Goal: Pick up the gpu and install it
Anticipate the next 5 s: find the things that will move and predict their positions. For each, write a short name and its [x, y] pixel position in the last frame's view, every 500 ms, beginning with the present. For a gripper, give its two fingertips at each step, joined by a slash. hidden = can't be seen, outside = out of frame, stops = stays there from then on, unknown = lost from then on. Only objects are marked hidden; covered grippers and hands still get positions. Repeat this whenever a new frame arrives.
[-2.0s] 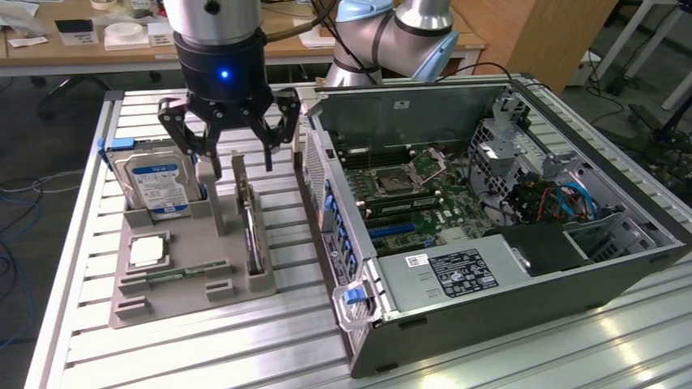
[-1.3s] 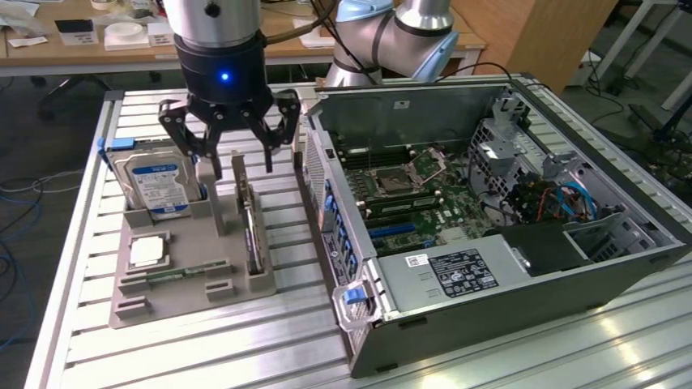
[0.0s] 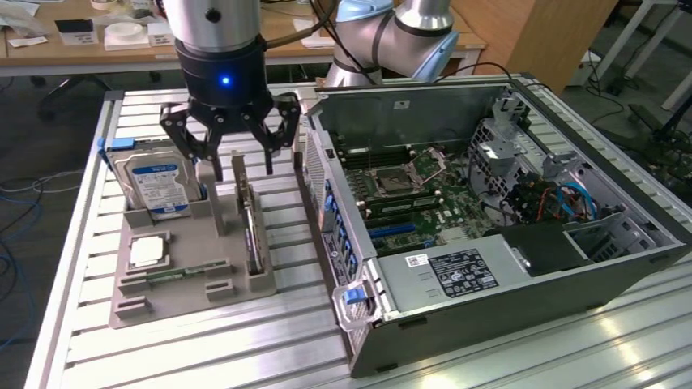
gripper: [267, 171]/[222, 178] [267, 173]/[222, 179] [267, 174]/[222, 180] [268, 180]/[224, 186] [269, 195]/[226, 202] [270, 202]/[227, 208] [270, 206]/[228, 213] [271, 209]/[229, 216] [271, 212]/[229, 218] [271, 214]/[230, 221] [272, 217]/[232, 224]

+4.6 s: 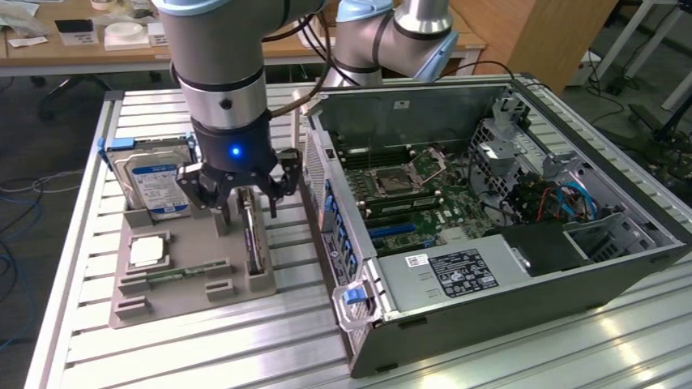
gripper: [271, 215]/[230, 222] [273, 218]/[232, 225] [273, 220]/[233, 228] [273, 222]/[233, 229] [273, 224]/[233, 231] [272, 227]/[233, 234] stops

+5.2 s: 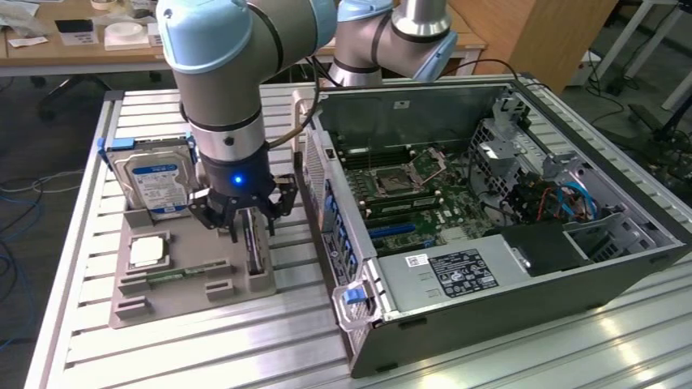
gripper: [271, 232]/[235, 239] [269, 233]/[237, 239] [267, 233]/[240, 238] [264, 232]/[242, 236] [264, 233]/[242, 237] [261, 234]/[245, 237] [260, 234]/[247, 236] [260, 234]/[247, 236] [260, 234]/[247, 236] [260, 233]/[247, 236] [259, 226]/[246, 228]

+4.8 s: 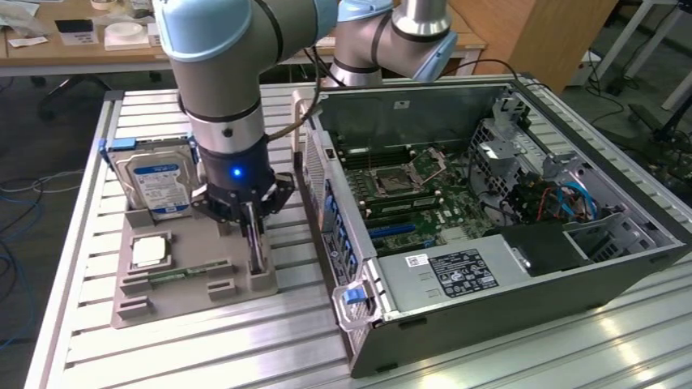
graphics card: [251, 221] [250, 212] [248, 202] [246, 191] [244, 180] [242, 168] [241, 154] [239, 140] [237, 122] [234, 104] [231, 85]
gripper: [259, 230]/[246, 232] [258, 220]/[245, 223] [257, 210]/[243, 212] [256, 199]/[242, 201] [255, 187]/[240, 190] [253, 175]/[238, 177] [252, 161]/[236, 164] [250, 147]/[234, 149] [249, 131]/[231, 134] [247, 114]/[229, 116] [245, 100]/[227, 102]

